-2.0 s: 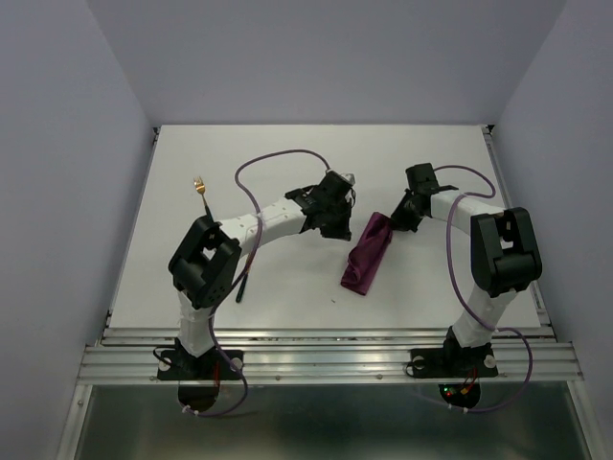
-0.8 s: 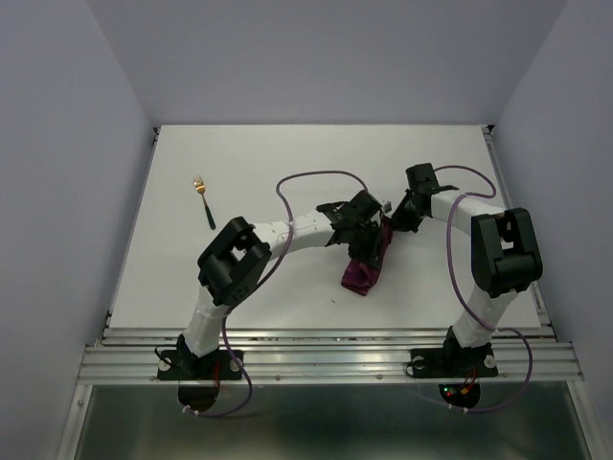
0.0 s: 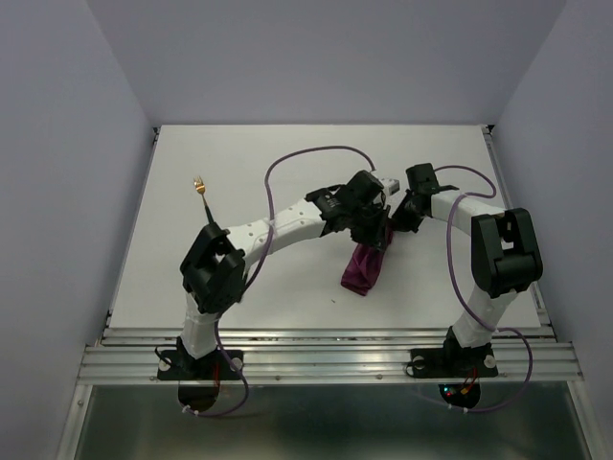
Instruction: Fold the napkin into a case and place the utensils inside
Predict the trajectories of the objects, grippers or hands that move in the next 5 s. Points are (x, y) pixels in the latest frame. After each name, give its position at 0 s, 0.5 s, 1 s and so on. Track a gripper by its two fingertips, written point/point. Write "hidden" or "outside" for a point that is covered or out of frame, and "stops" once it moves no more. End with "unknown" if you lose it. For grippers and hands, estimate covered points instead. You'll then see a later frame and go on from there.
robot's left gripper: (384, 249)/(384, 249) (362, 253)/(362, 253) (370, 265)/(370, 265) (367, 260)/(367, 260) (341, 266)/(341, 266) (347, 280)/(347, 280) (350, 282)/(350, 282) stops
robot's right gripper: (394, 227)/(394, 227) (395, 228)/(395, 228) (393, 219)/(407, 228) (386, 243)/(402, 254) (375, 268)/(387, 278) (372, 274)/(380, 281) (373, 279)/(380, 285) (377, 284)/(378, 284) (376, 280)/(376, 280) (376, 278)/(376, 278) (379, 288)/(379, 289)

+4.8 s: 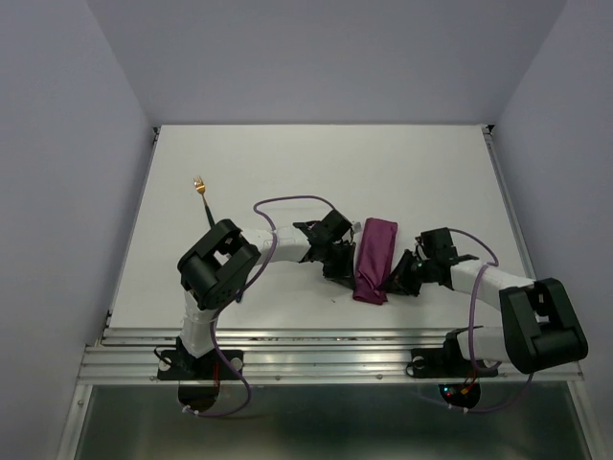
robot's left gripper: (355, 287)/(355, 287) (344, 269)/(344, 269) (353, 267)/(353, 267) (357, 277)/(357, 277) (359, 280)/(359, 280) (361, 284)/(361, 284) (366, 292)/(366, 292) (361, 280)/(361, 280) (373, 239)/(373, 239) (359, 240)/(359, 240) (332, 230)/(332, 230)
robot's right gripper: (379, 289)/(379, 289) (375, 279)/(384, 286) (386, 287)/(397, 294) (391, 293)/(393, 295) (391, 293)/(397, 297) (395, 292)/(395, 292) (393, 293)/(393, 293) (392, 281)/(405, 289) (397, 239)/(402, 242) (403, 244)/(404, 245) (405, 276)/(405, 276)

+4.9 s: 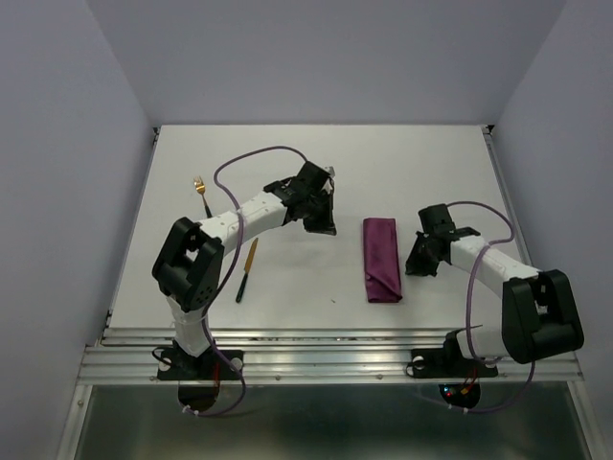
purple napkin: (382, 260) (356, 254) (347, 251) (348, 250) (344, 253) (338, 257) stops
robot's left gripper: (335, 233)/(335, 233) (326, 221)/(326, 221) (321, 206)/(328, 206) (335, 212)/(351, 214) (336, 213)/(354, 215) (340, 220)/(358, 223) (355, 224)/(380, 235) (372, 241)/(388, 254) (375, 242)/(386, 252) (373, 244)/(379, 250) (374, 247)/(375, 247)
robot's right gripper: (407, 271)/(407, 271) (363, 281)/(363, 281) (382, 250)/(383, 250) (403, 234)/(404, 235) (389, 228)/(391, 229) (383, 241)/(385, 242) (408, 242)/(412, 244) (419, 248)/(423, 251) stops

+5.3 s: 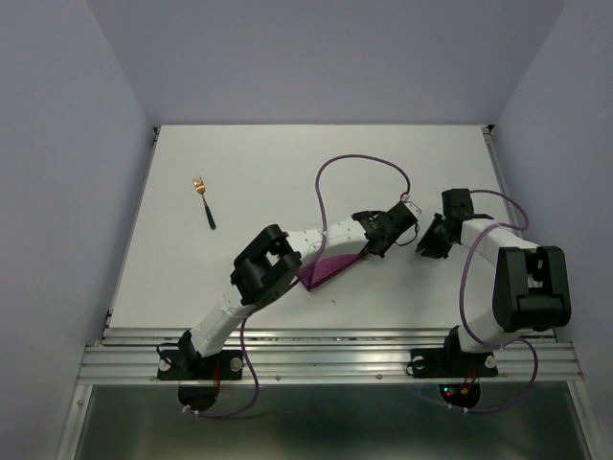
robot's left gripper: (374, 244)/(374, 244) (375, 236)/(375, 236) (374, 242)/(374, 242) (373, 237)/(373, 237) (370, 233)/(370, 233) (369, 232)/(369, 232) (368, 231)/(368, 231) (366, 231)/(366, 231) (364, 238)/(364, 238) (364, 241)/(364, 241) (362, 247)/(362, 247)
robot's right gripper: (418, 250)/(422, 253) (412, 246)/(416, 249) (388, 247)/(392, 248) (390, 243)/(394, 244) (382, 242)/(387, 243) (370, 247)/(375, 248) (367, 245)/(372, 246) (371, 246)/(371, 246) (369, 241)/(369, 241) (368, 245)/(368, 245) (368, 247)/(368, 247)

